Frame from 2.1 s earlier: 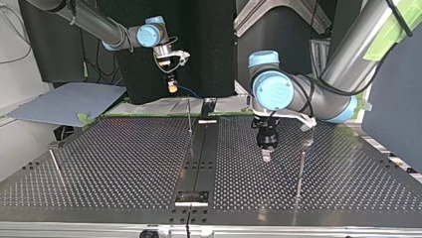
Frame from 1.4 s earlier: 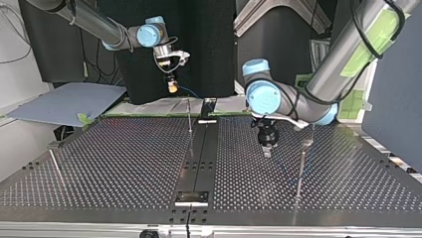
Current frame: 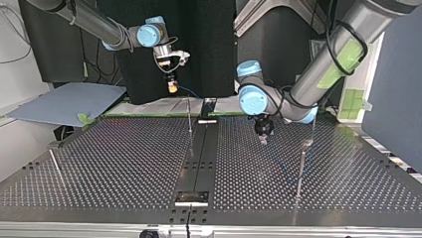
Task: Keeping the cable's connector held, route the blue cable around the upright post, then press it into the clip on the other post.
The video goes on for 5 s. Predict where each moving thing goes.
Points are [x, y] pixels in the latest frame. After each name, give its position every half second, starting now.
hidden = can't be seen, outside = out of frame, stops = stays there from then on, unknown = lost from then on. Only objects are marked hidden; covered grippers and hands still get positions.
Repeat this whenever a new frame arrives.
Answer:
blue cable: [264, 134] [263, 132] [263, 130] [262, 129] [262, 129] [262, 128] [265, 127] [268, 124] [269, 121] stops
robot's left gripper: [266, 137] [263, 127] [260, 125] [253, 122] [243, 118] [229, 115] [220, 111] [209, 100] [200, 94] [194, 91] [191, 93]

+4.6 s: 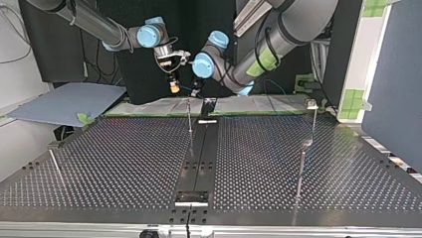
blue cable: [269, 118] [269, 118] [269, 118] [269, 118] [266, 117] [263, 116] [260, 115] [256, 115] [254, 115] [252, 115] [249, 116]
robot's left gripper: [193, 90] [192, 95] [194, 98] [195, 100] [196, 100] [198, 102] [201, 103] [205, 105] [206, 107] [202, 105] [199, 112]
robot's right gripper: [176, 87] [176, 87] [176, 87] [176, 87] [173, 88] [168, 90] [163, 97] [157, 99] [152, 99] stops

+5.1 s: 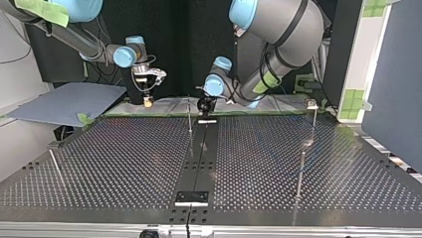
blue cable: [249, 116] [246, 115] [243, 115] [240, 113] [236, 110] [228, 105] [221, 99] [221, 98] [221, 98] [220, 96] [219, 93]
robot's left gripper: [199, 113] [203, 116] [203, 116] [198, 113] [199, 110] [202, 120] [206, 122] [206, 116] [204, 111] [197, 108] [193, 100]
robot's right gripper: [149, 101] [145, 105] [141, 108] [141, 107] [140, 107] [135, 111] [128, 115] [129, 115] stops

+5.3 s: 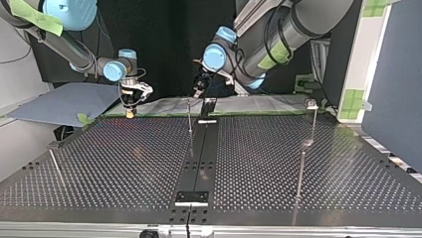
robot's left gripper: [196, 91] [203, 76] [191, 85] [193, 89] [195, 89] [198, 85] [207, 74] [215, 63] [217, 59] stops

